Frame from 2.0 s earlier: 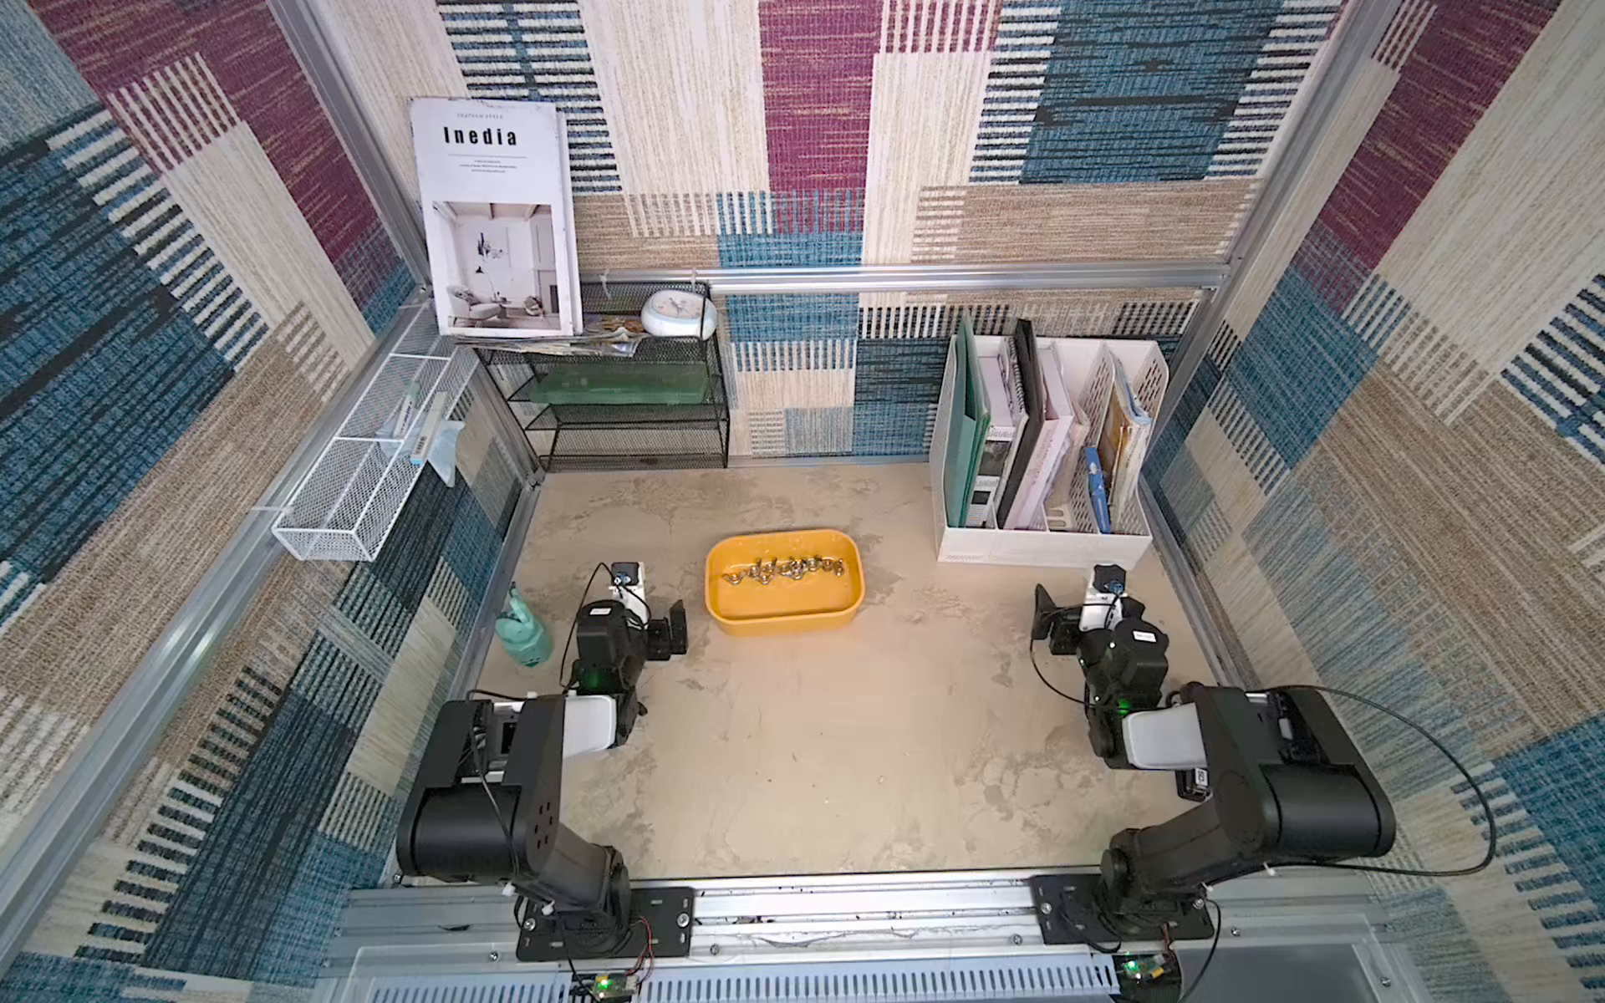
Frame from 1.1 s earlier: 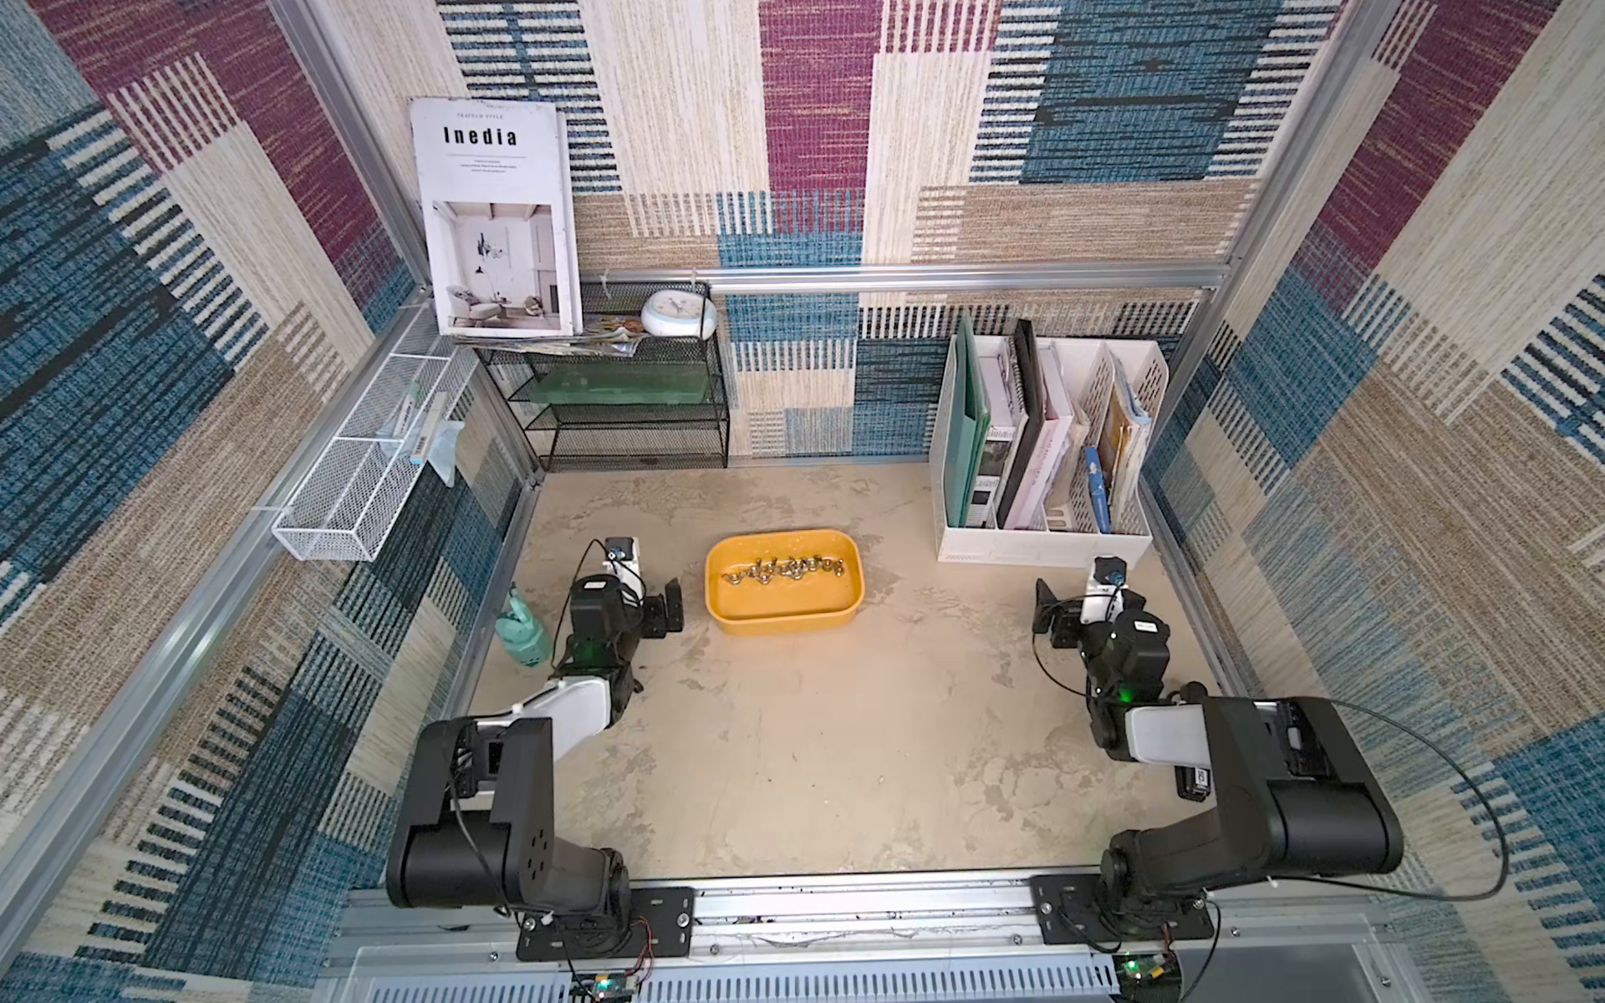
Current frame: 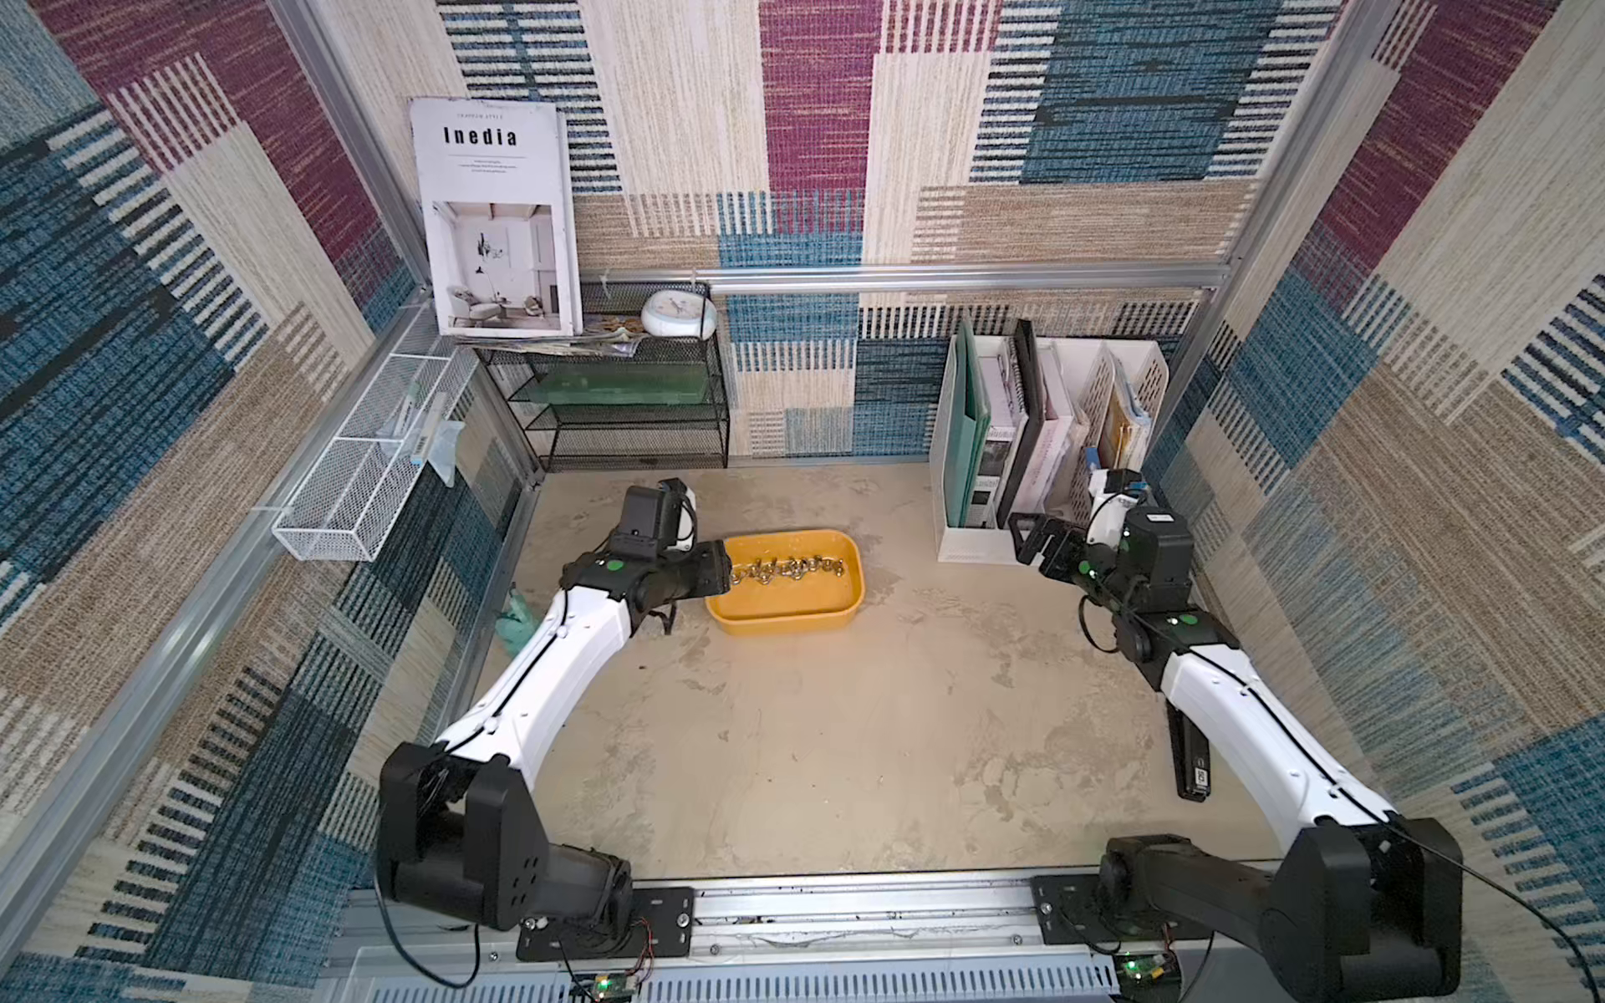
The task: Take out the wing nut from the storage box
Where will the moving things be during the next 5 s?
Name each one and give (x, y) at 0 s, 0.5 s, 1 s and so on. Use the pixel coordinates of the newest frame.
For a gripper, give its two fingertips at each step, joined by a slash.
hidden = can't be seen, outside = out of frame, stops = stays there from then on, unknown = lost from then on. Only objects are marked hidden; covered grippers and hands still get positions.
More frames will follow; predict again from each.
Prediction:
robot's left gripper: (691, 570)/(729, 565) (742, 568)/(767, 566) (745, 575)/(759, 574) (744, 578)/(758, 577) (742, 577)/(756, 575) (745, 575)/(755, 574) (751, 575)/(756, 575) (750, 572)/(754, 572) (730, 579)/(734, 579) (700, 681)/(705, 680) (730, 701)/(734, 700)
robot's right gripper: (1012, 516)/(1064, 532) (982, 523)/(1037, 533) (978, 522)/(1034, 531) (931, 534)/(982, 533) (867, 571)/(908, 558) (865, 570)/(907, 557) (865, 572)/(908, 559) (865, 572)/(907, 559) (858, 570)/(899, 555) (824, 591)/(862, 570) (811, 597)/(849, 575)

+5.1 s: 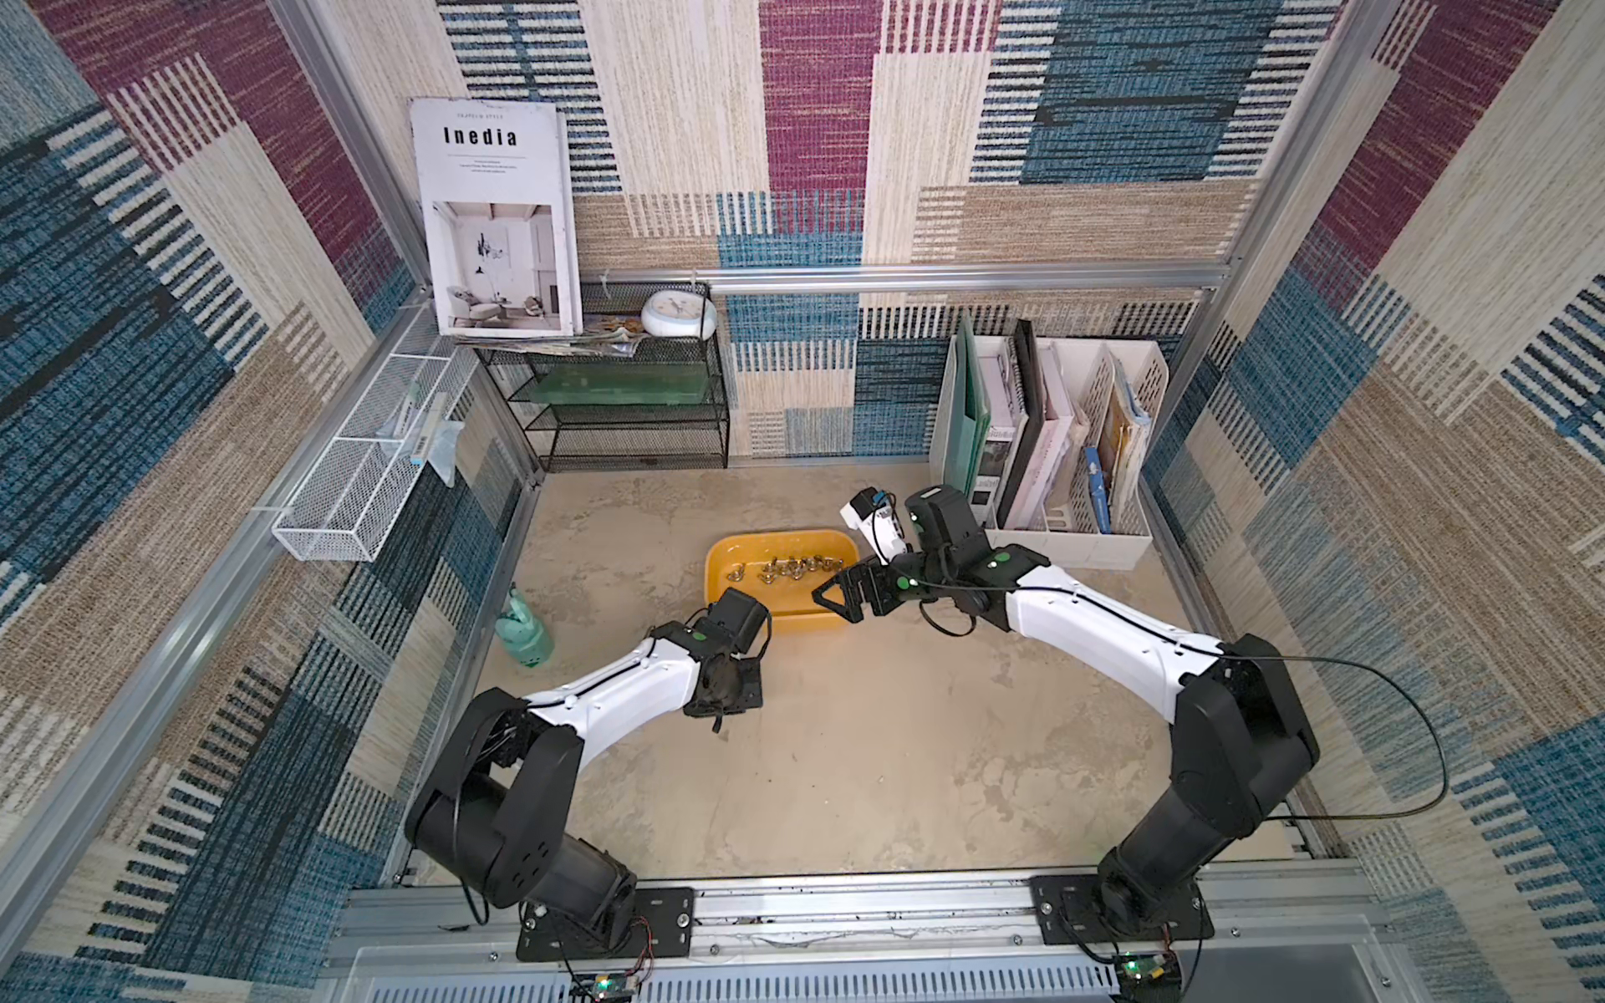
robot's left gripper: (733, 699)/(738, 699) (731, 702)/(749, 701) (701, 679)/(762, 673) (688, 627)/(757, 625) (694, 582)/(760, 578) (699, 564)/(762, 560) (692, 560)/(755, 551) (717, 561)/(753, 554) (722, 565)/(745, 562) stops
robot's right gripper: (813, 596)/(853, 574) (820, 596)/(863, 574) (826, 587)/(872, 566) (835, 579)/(884, 560) (850, 578)/(901, 562) (836, 556)/(888, 543) (820, 536)/(871, 518) stops

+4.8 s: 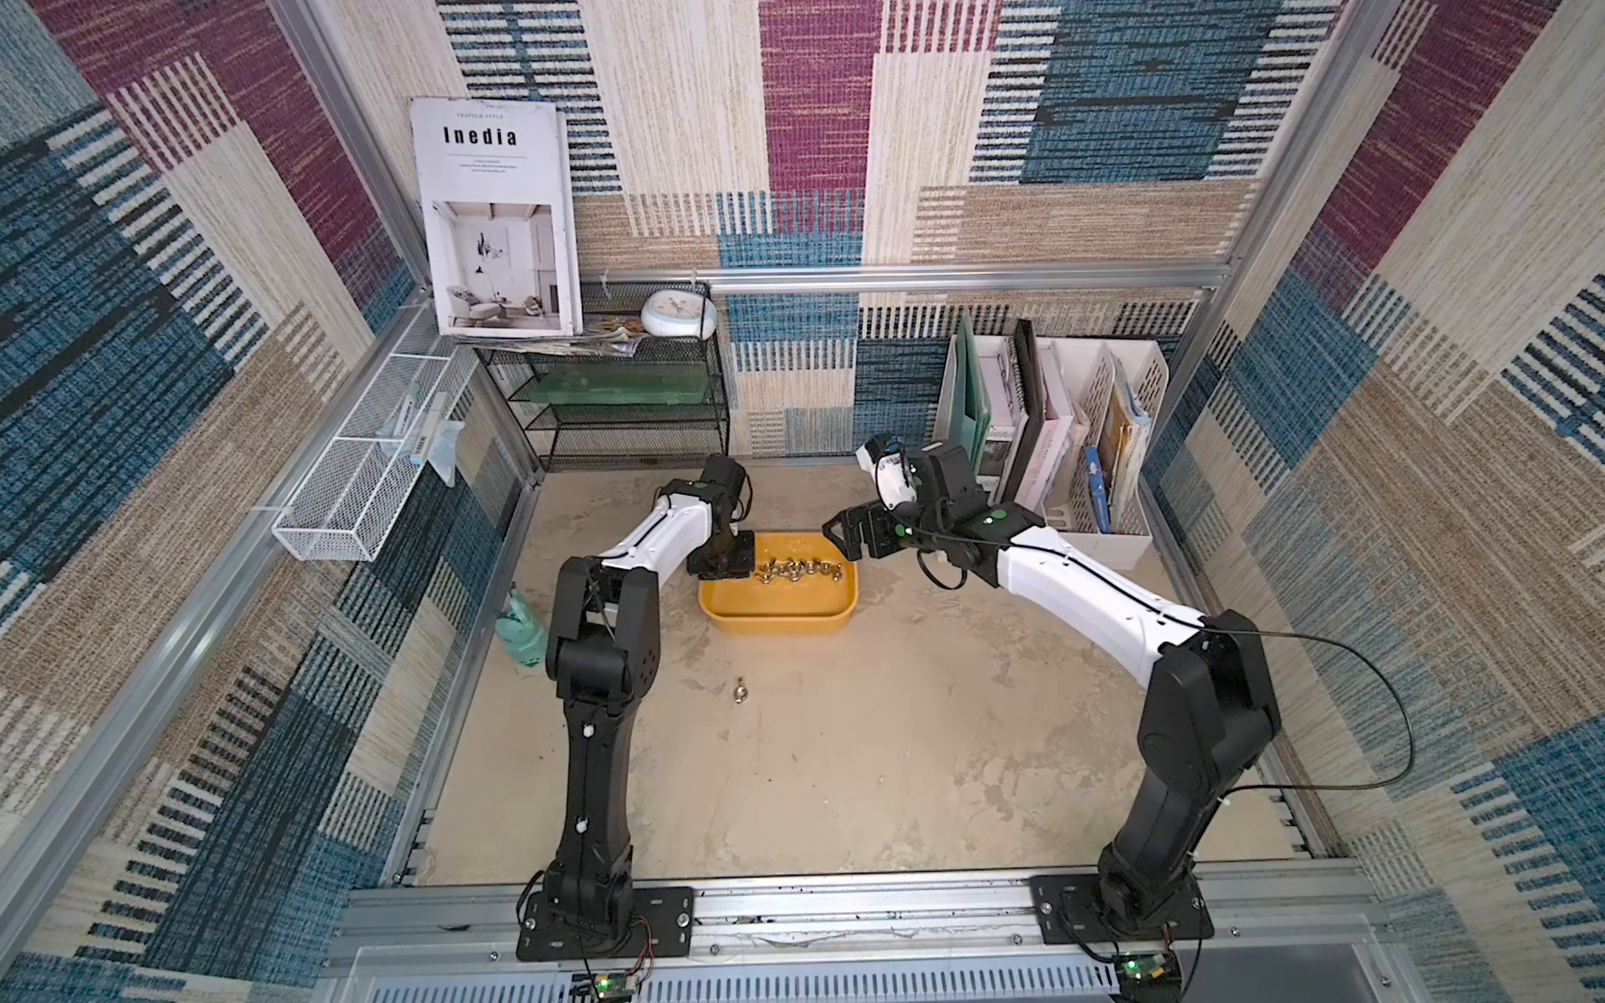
robot's left gripper: (723, 575)/(744, 574) (729, 573)/(748, 573) (735, 578)/(743, 578) (738, 572)/(742, 572) (739, 589)/(743, 589) (714, 662)/(718, 661) (711, 698)/(715, 698) (721, 702)/(725, 701) (720, 704)/(728, 703) (709, 684)/(733, 682) (716, 613)/(755, 610)
robot's right gripper: (824, 529)/(873, 513) (823, 531)/(871, 515) (822, 532)/(870, 516) (820, 533)/(868, 517) (823, 541)/(870, 524) (807, 569)/(850, 549) (793, 582)/(835, 559) (795, 581)/(837, 558) (795, 582)/(837, 559) (796, 580)/(839, 558) (811, 575)/(857, 552)

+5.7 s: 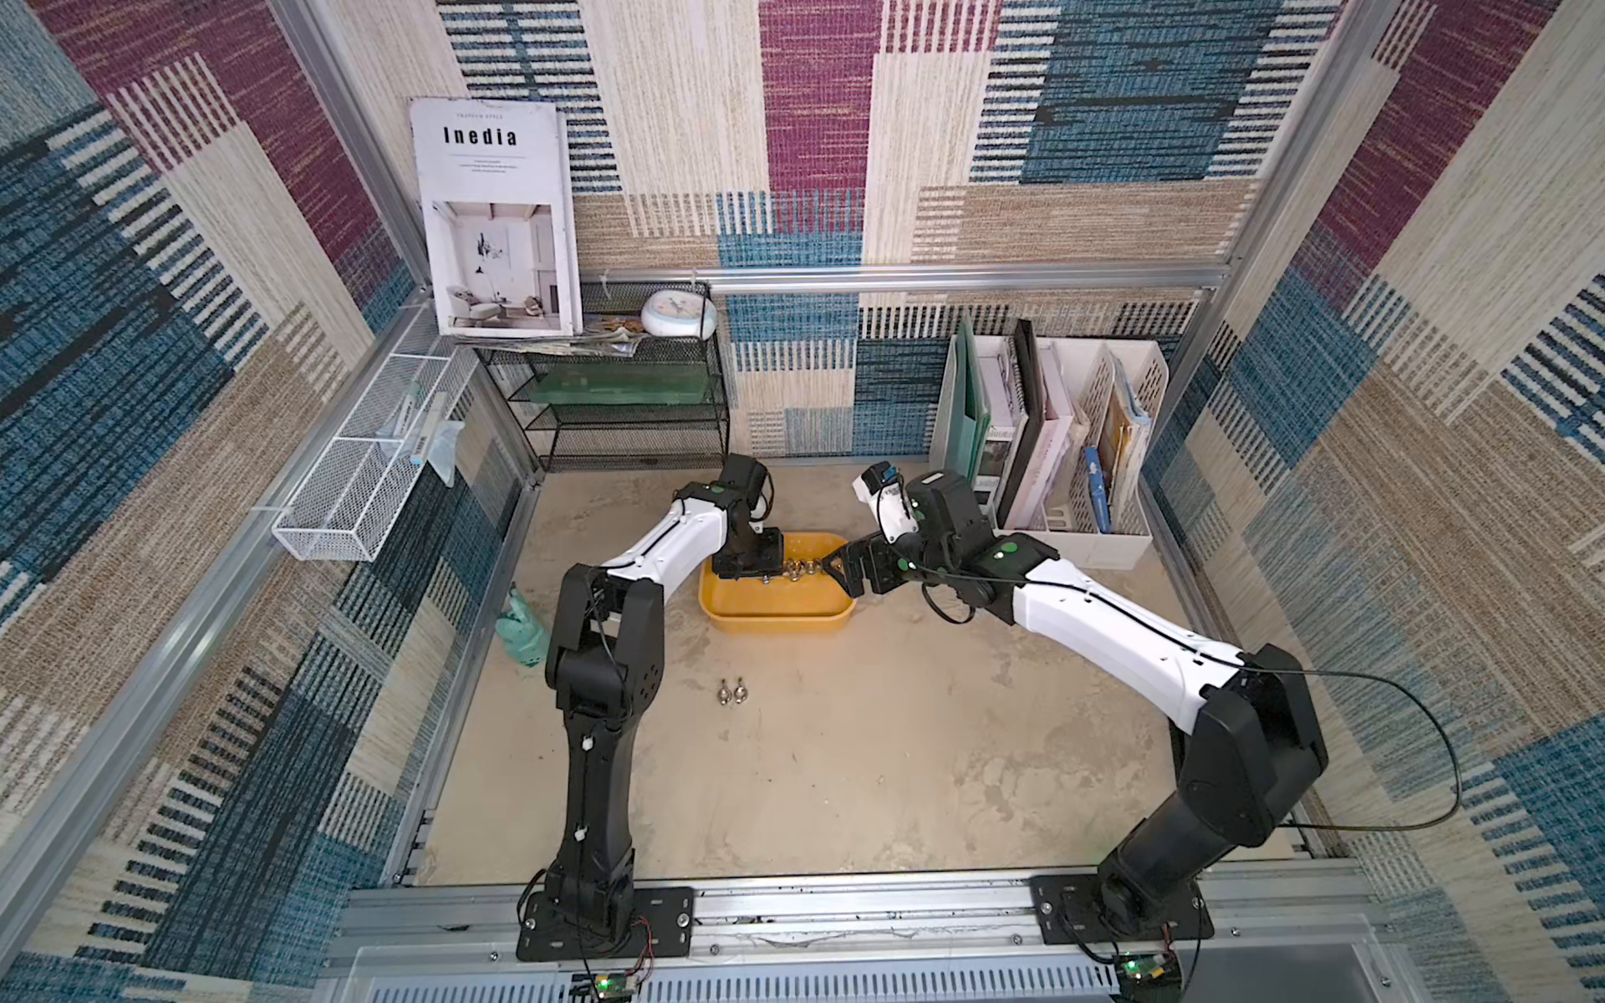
robot's left gripper: (751, 572)/(783, 570) (758, 575)/(787, 574) (762, 584)/(789, 583) (759, 573)/(790, 574) (766, 577)/(794, 578) (771, 585)/(791, 586) (771, 582)/(783, 583) (772, 585)/(780, 586) (770, 575)/(773, 575) (740, 596)/(744, 596) (706, 676)/(709, 676)
robot's right gripper: (823, 563)/(874, 542) (827, 558)/(878, 538) (826, 560)/(877, 539) (825, 563)/(874, 542) (825, 563)/(875, 542) (823, 564)/(872, 544) (823, 564)/(872, 544) (823, 564)/(872, 544) (821, 566)/(870, 546) (804, 565)/(849, 544) (790, 574)/(831, 552)

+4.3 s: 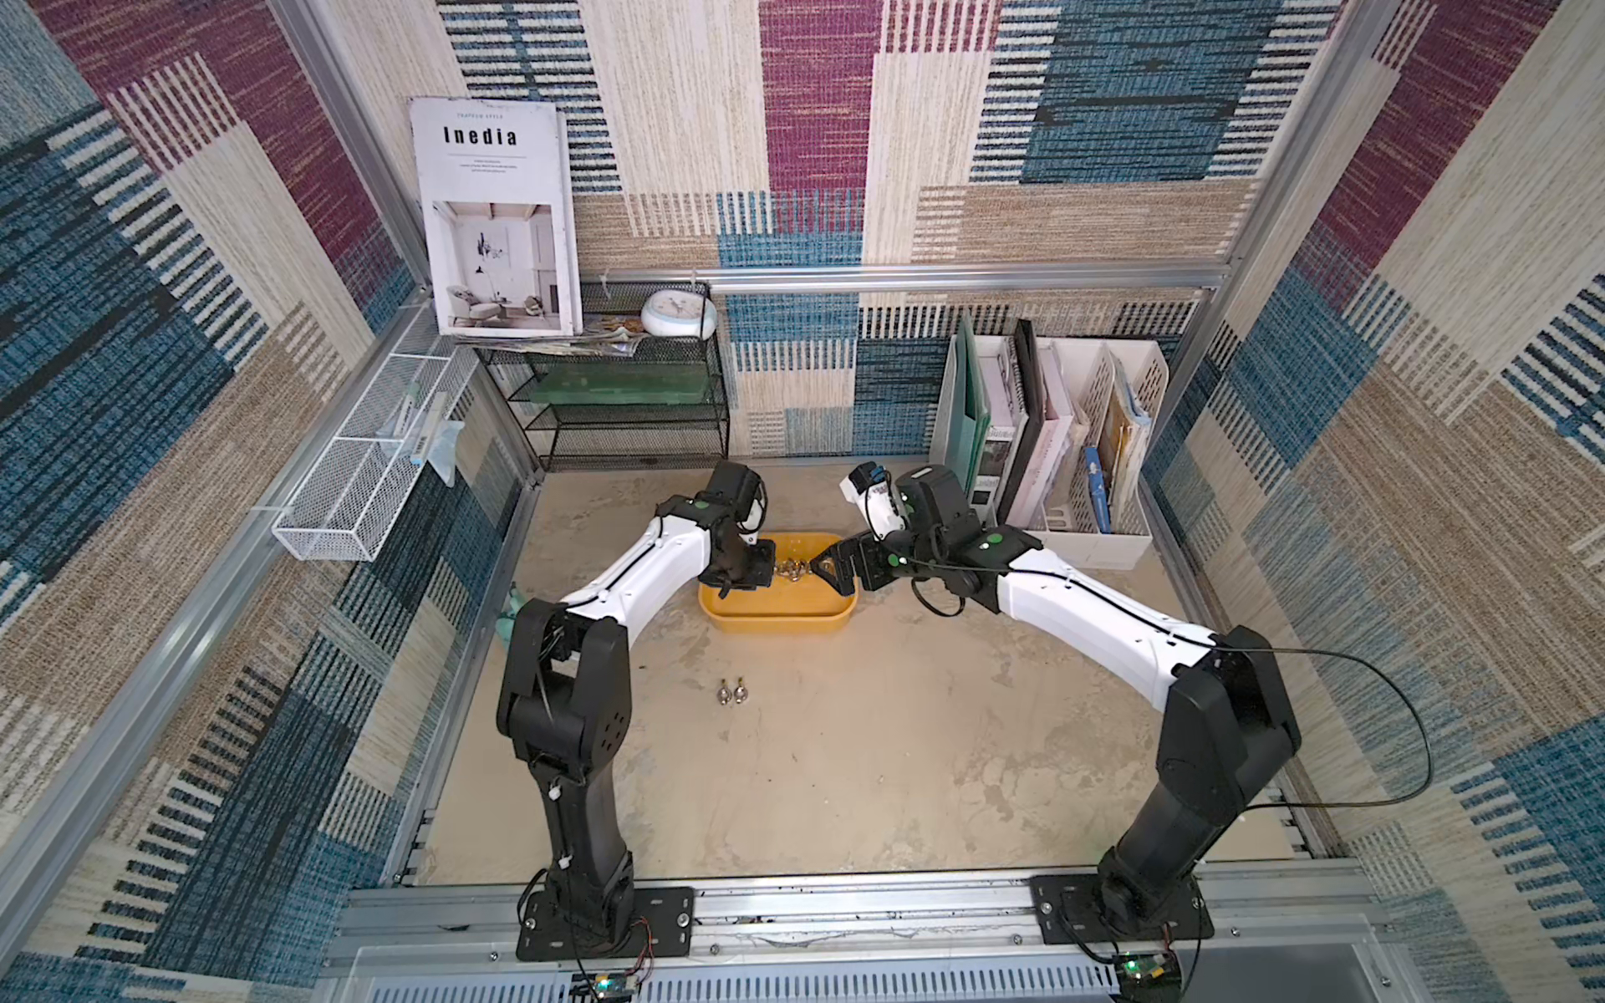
robot's left gripper: (757, 579)/(760, 579) (715, 640)/(718, 640) (705, 687)/(708, 686) (706, 695)/(710, 695) (708, 701)/(711, 701) (699, 695)/(721, 693) (672, 645)/(737, 635) (669, 609)/(734, 592) stops
robot's right gripper: (811, 566)/(858, 545) (792, 571)/(835, 549) (789, 579)/(830, 556) (792, 580)/(833, 557) (792, 579)/(833, 556) (790, 575)/(831, 552) (779, 563)/(825, 546) (779, 574)/(812, 560) (782, 578)/(814, 564) (775, 580)/(806, 566) (774, 587)/(803, 574)

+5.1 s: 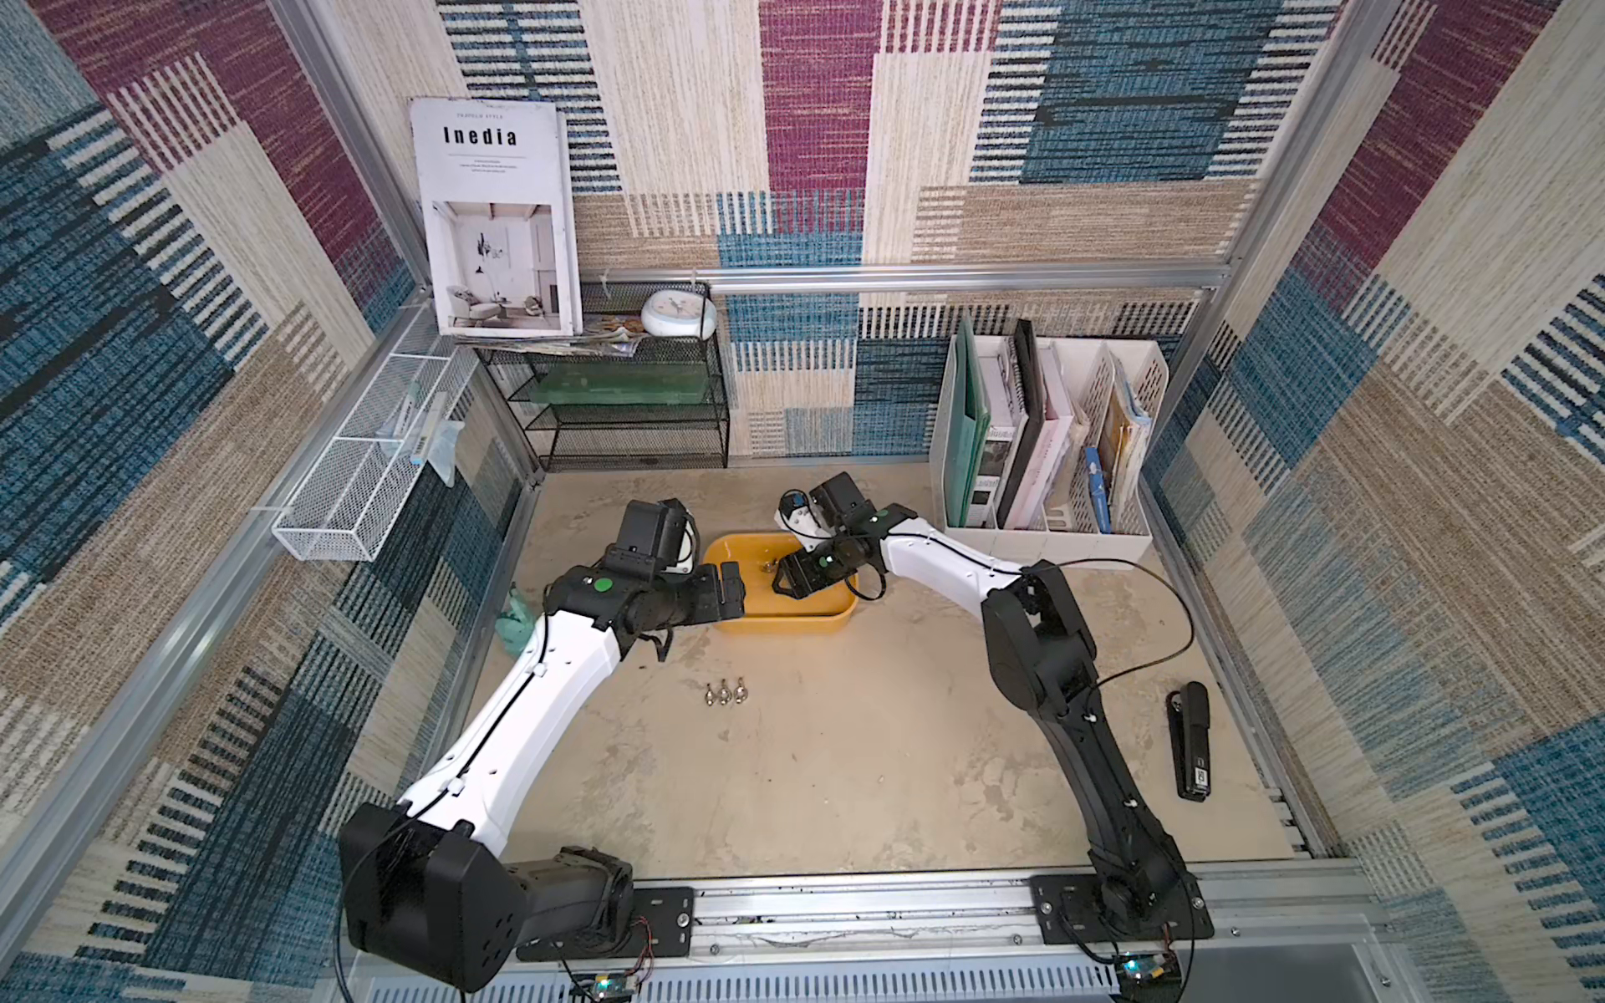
robot's left gripper: (678, 602)/(743, 591) (676, 603)/(741, 592) (675, 603)/(741, 592) (672, 602)/(738, 592) (671, 603)/(738, 593) (671, 603)/(738, 593) (672, 602)/(738, 592) (666, 596)/(733, 585) (656, 611)/(723, 596) (639, 648)/(708, 632) (636, 655)/(705, 639)
robot's right gripper: (773, 589)/(801, 576) (776, 591)/(803, 578) (781, 584)/(805, 570) (781, 585)/(804, 572) (784, 587)/(798, 579) (788, 582)/(791, 581) (793, 572)/(796, 571) (795, 599)/(798, 597) (783, 658)/(787, 656) (768, 687)/(772, 686) (760, 696)/(764, 695)

